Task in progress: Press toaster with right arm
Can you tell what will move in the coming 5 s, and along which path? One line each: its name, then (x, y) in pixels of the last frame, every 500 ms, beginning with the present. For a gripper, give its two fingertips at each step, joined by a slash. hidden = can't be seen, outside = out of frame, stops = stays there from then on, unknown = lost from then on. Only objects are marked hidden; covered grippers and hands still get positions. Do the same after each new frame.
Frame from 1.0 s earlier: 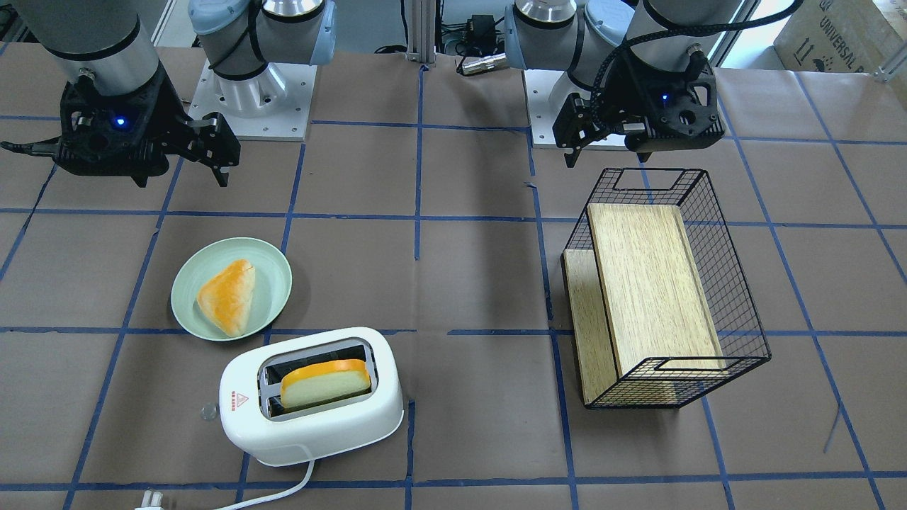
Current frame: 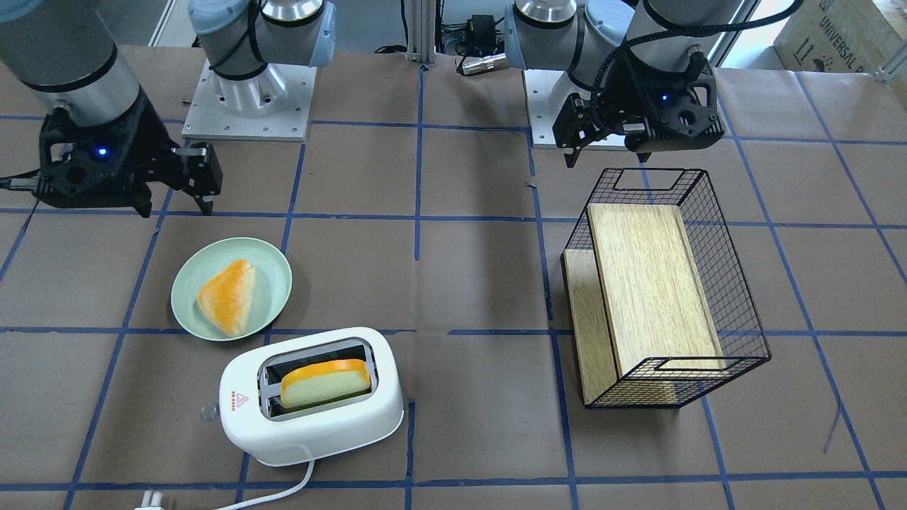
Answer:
left gripper: (207, 214)/(145, 217) (158, 283)/(142, 280) (164, 334)/(157, 330) (179, 382)/(175, 378) (188, 400)/(186, 396) (197, 416)/(195, 410) (205, 424)/(204, 418) (213, 421)/(211, 415) (220, 418)/(219, 413) stops

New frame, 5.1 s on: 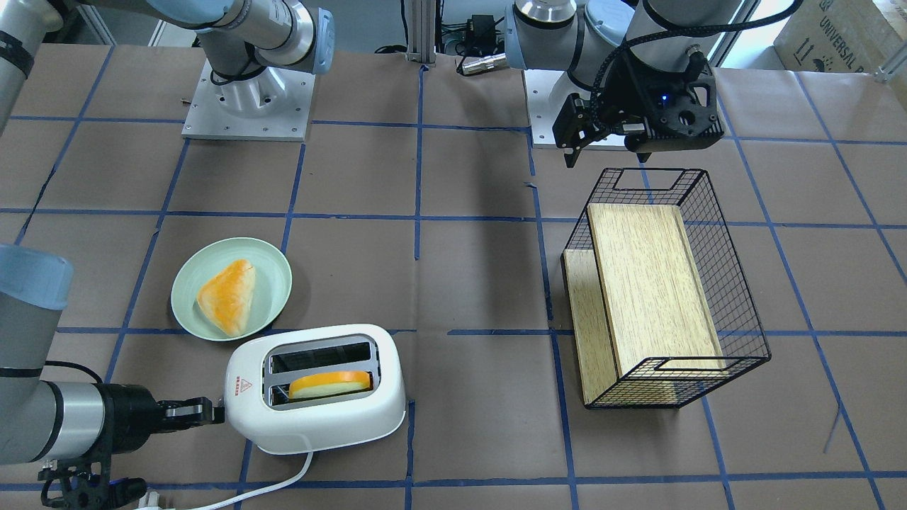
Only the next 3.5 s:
left gripper: (224, 417)/(222, 411) (222, 419)/(221, 413) (210, 421)/(207, 416) (173, 423)/(168, 418) (188, 357)/(156, 359) (208, 282)/(147, 294) (227, 214)/(139, 234) (232, 202)/(146, 217)

